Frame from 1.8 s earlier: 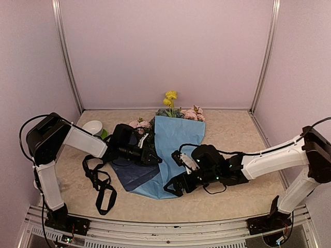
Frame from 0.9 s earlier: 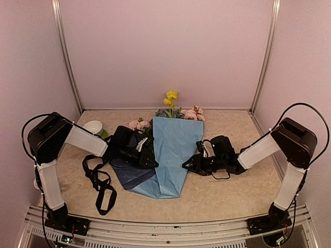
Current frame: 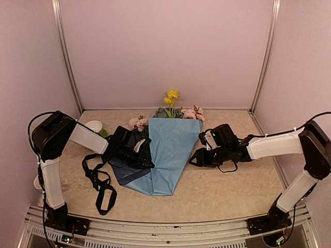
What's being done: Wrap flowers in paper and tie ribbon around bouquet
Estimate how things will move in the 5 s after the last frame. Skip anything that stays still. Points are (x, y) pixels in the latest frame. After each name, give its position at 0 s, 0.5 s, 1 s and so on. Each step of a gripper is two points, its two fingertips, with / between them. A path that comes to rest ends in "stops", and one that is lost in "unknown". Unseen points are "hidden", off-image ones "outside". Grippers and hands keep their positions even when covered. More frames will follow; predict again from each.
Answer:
robot's right gripper: (189, 162)/(197, 163) (163, 187)/(163, 187) (166, 204)/(166, 204) (165, 192)/(165, 192) (174, 201)/(174, 201) (169, 194)/(169, 194) (185, 179)/(192, 179) (183, 155)/(187, 158) (194, 146)/(198, 151) (198, 132)/(199, 134) (195, 134)/(200, 140)

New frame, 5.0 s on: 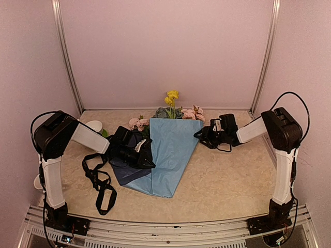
blue wrapping paper: (157, 157) (157, 157) (159, 157) (161, 157) (163, 159) (164, 160) (165, 160) (167, 158) (169, 157) (167, 158) (170, 157)
bunch of artificial flowers: (166, 128) (166, 128) (167, 129) (168, 130) (170, 130) (171, 131) (171, 131) (171, 131) (172, 131) stops
robot's left gripper: (154, 167)/(154, 167) (154, 167)/(154, 167) (151, 164)/(155, 164) (156, 175)/(161, 178) (143, 191)/(147, 193) (119, 170)/(130, 169) (121, 175)/(131, 168) (134, 164)/(140, 158) (138, 151)/(144, 146) (139, 153)/(144, 149) (151, 142)/(151, 142)
robot's right gripper: (195, 135)/(200, 141) (175, 164)/(181, 169) (178, 173)/(178, 173) (183, 172)/(183, 172) (189, 178)/(189, 178) stops

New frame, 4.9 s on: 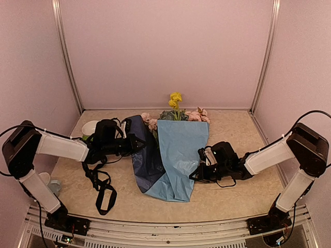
blue wrapping paper: (169, 157) (177, 157) (181, 156) (180, 156) (179, 155) (181, 156) (183, 158) (182, 158) (182, 157) (186, 158) (188, 159)
bunch of artificial flowers: (173, 131) (177, 130) (179, 130) (179, 130) (179, 130) (180, 130) (181, 131) (181, 131) (181, 131) (182, 131) (185, 130)
robot's left gripper: (146, 144)/(147, 144) (170, 144)/(171, 144) (177, 156)/(177, 155) (175, 156)/(175, 156) (167, 144)/(167, 144) (177, 142)/(177, 142) (177, 148)/(177, 148) (174, 150)/(174, 150) (181, 147)/(181, 147) (182, 146)/(182, 146) (193, 143)/(193, 143)
robot's right gripper: (190, 177)/(190, 177) (187, 177)/(188, 178) (187, 174)/(195, 175) (179, 171)/(181, 171) (165, 188)/(166, 188) (168, 189)/(168, 189) (175, 168)/(175, 168) (175, 148)/(175, 148) (170, 149)/(170, 149) (188, 127)/(189, 128) (190, 157)/(191, 158)

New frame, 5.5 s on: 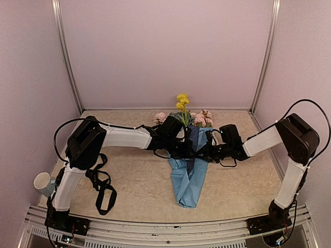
robot's left gripper: (195, 157)/(196, 157) (196, 157)/(196, 157) (194, 158)/(196, 158) (195, 154)/(203, 155) (187, 170)/(192, 172) (202, 185)/(202, 185) (200, 194)/(200, 194) stops
robot's right gripper: (195, 155)/(195, 155) (195, 137)/(202, 141) (193, 144)/(193, 144) (197, 145)/(197, 145) (197, 144)/(197, 144) (197, 146)/(199, 147) (206, 129)/(216, 133) (205, 144)/(213, 147) (212, 143)/(222, 145) (214, 147)/(222, 149) (211, 138)/(218, 140)

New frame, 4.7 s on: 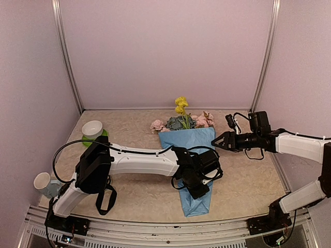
robot's left gripper: (200, 194)/(201, 195) (200, 194)/(201, 196) (199, 193)/(203, 200) (214, 186)/(216, 191) (212, 196)/(215, 201) (214, 201)/(216, 206) (214, 202)/(216, 207) (214, 202)/(216, 207) (214, 207)/(216, 213) (193, 161)/(197, 165) (160, 146)/(166, 148)
robot's right gripper: (212, 143)/(219, 145) (208, 141)/(213, 142) (212, 145)/(212, 145) (210, 149)/(211, 149) (210, 148)/(210, 148) (214, 145)/(219, 147) (214, 162)/(226, 168) (209, 166)/(214, 170) (212, 172)/(212, 172) (212, 168)/(212, 168) (210, 168)/(210, 168)

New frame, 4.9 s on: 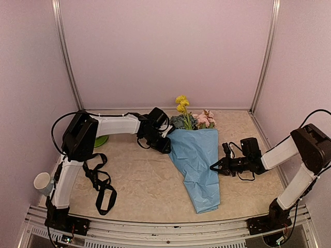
blue wrapping paper: (195, 165) (194, 165) (192, 164) (188, 161) (181, 157) (180, 159) (176, 161) (174, 163) (173, 164) stops
bunch of artificial flowers: (187, 136) (187, 135) (187, 134) (187, 132) (182, 130) (180, 132) (178, 134) stops
robot's left gripper: (164, 150)/(170, 152) (154, 142)/(164, 139) (165, 136)/(165, 136) (163, 131)/(163, 131) (156, 126)/(157, 126) (143, 124)/(150, 124) (160, 178)/(163, 180) (168, 213)/(169, 217) (178, 192)/(179, 195) (173, 206)/(175, 209) (171, 197)/(172, 200)
robot's right gripper: (211, 168)/(211, 168) (209, 169)/(209, 169) (207, 168)/(207, 168) (203, 166)/(203, 166) (195, 163)/(195, 163) (193, 167)/(193, 167) (186, 171)/(186, 171) (185, 172)/(185, 172) (183, 172)/(183, 172) stops

